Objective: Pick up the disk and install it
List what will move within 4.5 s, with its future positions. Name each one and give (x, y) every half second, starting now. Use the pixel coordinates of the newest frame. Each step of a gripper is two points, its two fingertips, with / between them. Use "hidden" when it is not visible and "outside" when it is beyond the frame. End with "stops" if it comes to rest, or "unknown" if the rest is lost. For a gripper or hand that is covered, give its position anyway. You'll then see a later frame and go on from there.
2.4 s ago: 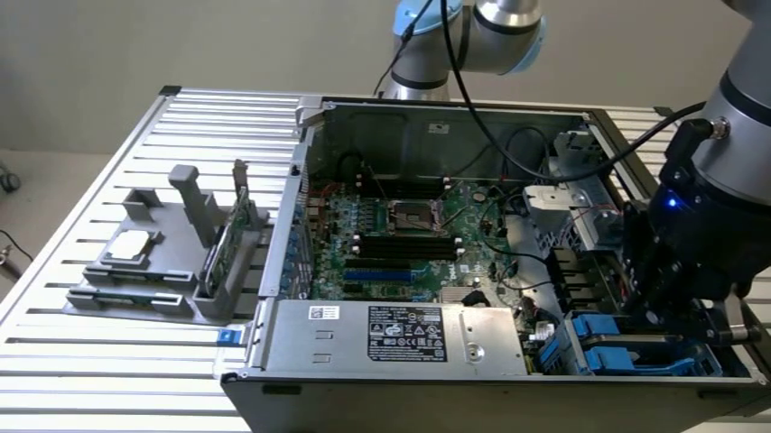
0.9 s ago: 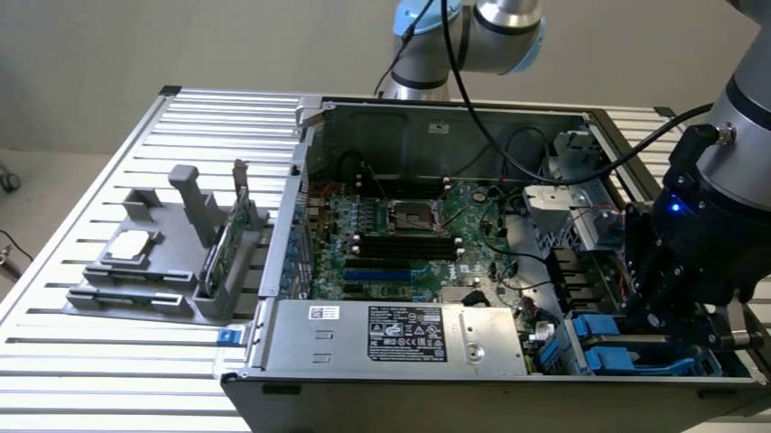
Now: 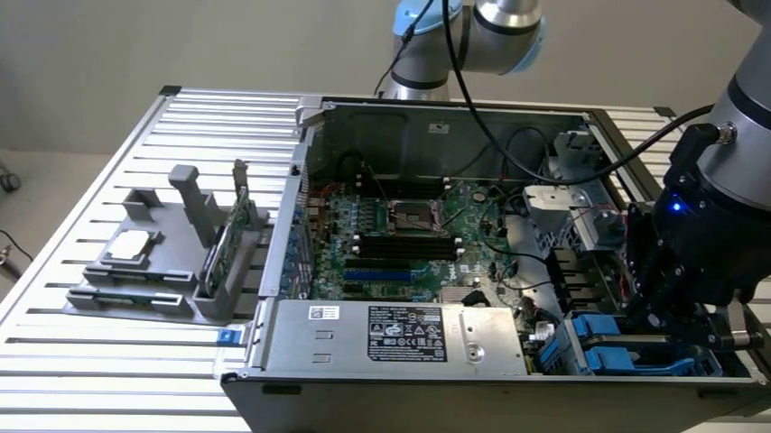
gripper: (648, 328)/(644, 321) (647, 328)/(643, 321) (645, 329)/(642, 322) (645, 329)/(642, 322) (655, 327)/(646, 309) (652, 325)/(640, 301) (639, 323)/(628, 300) (628, 321)/(617, 298) stops

